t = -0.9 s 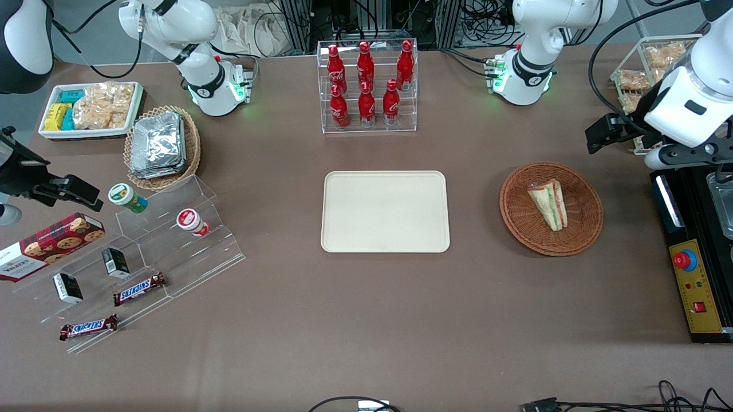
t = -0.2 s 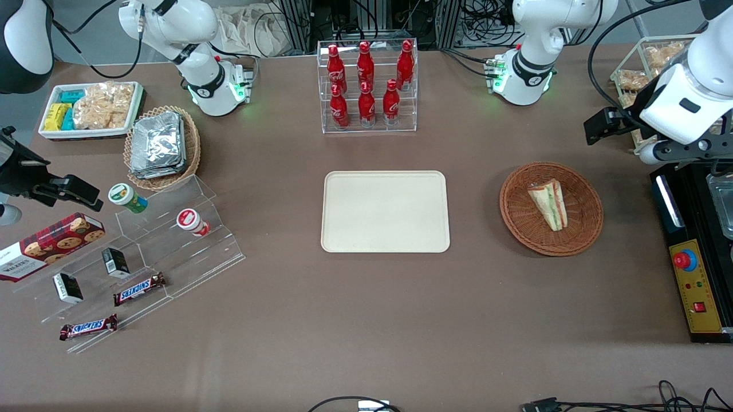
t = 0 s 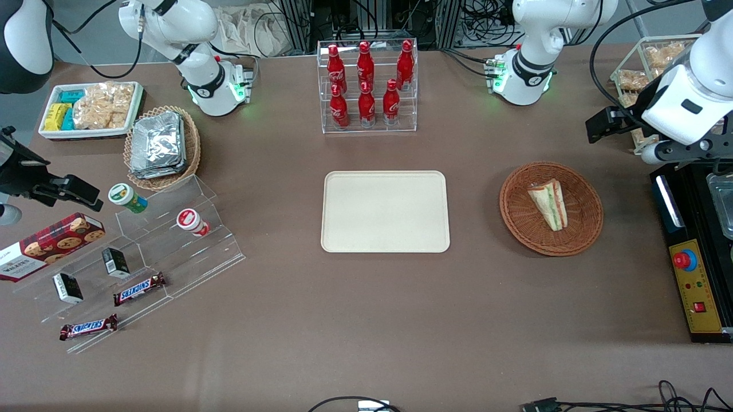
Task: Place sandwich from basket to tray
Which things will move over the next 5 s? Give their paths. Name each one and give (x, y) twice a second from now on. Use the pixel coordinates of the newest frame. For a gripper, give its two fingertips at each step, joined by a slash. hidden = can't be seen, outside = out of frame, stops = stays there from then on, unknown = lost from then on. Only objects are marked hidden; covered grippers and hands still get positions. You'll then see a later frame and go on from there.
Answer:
wrapped triangular sandwich: (550, 204) (550, 204) (550, 204) (550, 204) (550, 204) (550, 204) (550, 204) (550, 204) (553, 205) (596, 171) (598, 139)
gripper: (592, 139)/(642, 132) (588, 156)/(635, 149) (580, 166)/(623, 159) (565, 173)/(604, 166) (554, 190)/(589, 184) (545, 198)/(576, 191) (538, 202)/(567, 196) (541, 202)/(560, 198) (549, 202)/(558, 200) (597, 164)/(605, 162) (600, 125)/(609, 125)

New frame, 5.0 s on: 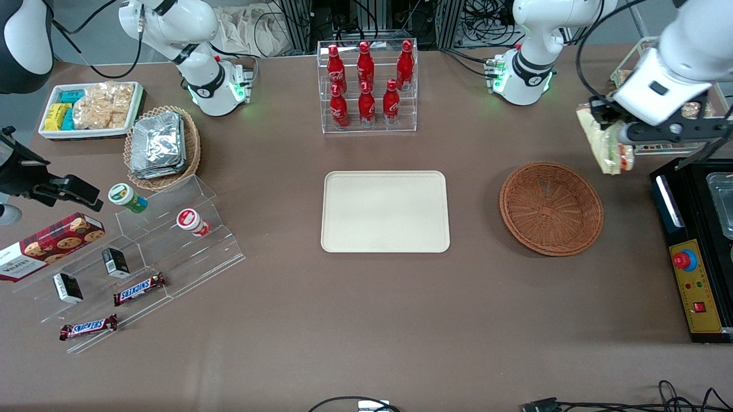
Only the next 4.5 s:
wrapped triangular sandwich: (606, 138) (506, 150) (461, 173) hidden (428, 213) stops
gripper: (604, 126)/(613, 125) (497, 129)/(506, 130) (453, 149)/(461, 150) (431, 184)/(438, 185) (428, 203)/(434, 203) (425, 209)/(432, 210) (414, 208)/(441, 210) (414, 211)/(445, 212) (437, 192)/(474, 189) (538, 167)/(583, 162)

